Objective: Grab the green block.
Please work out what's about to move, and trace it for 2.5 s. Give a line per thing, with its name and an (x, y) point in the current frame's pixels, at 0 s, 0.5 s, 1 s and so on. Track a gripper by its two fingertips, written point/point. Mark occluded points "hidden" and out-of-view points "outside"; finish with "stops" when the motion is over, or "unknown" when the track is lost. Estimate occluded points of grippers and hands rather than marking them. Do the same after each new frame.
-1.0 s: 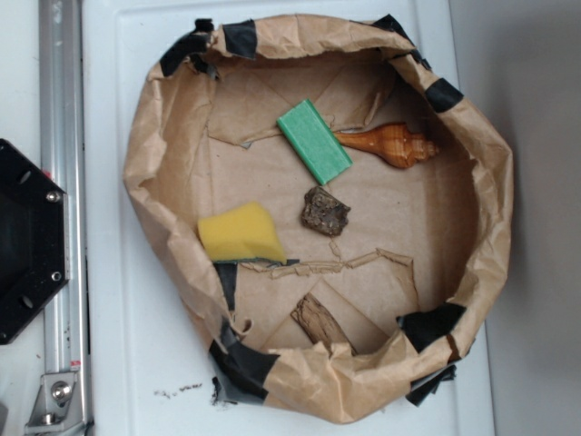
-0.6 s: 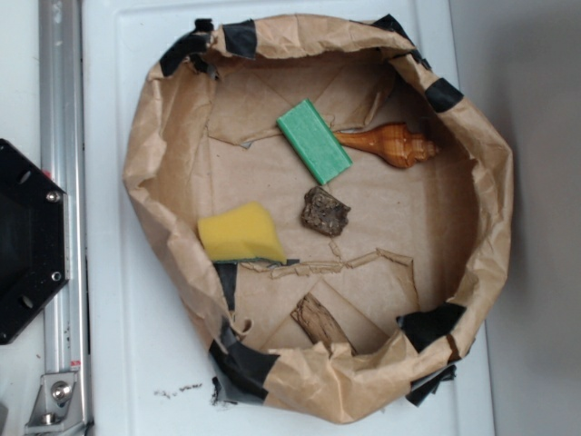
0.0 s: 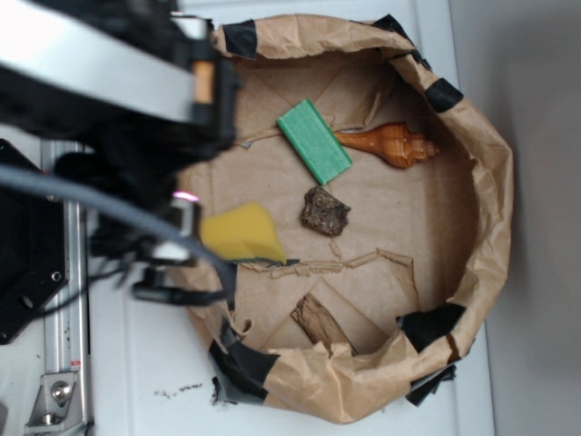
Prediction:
black robot gripper: (153, 196)/(171, 127) (262, 169)/(305, 117) (291, 158)/(336, 117) (284, 163)/(327, 129) (290, 163)/(331, 134) (288, 161)/(325, 140)

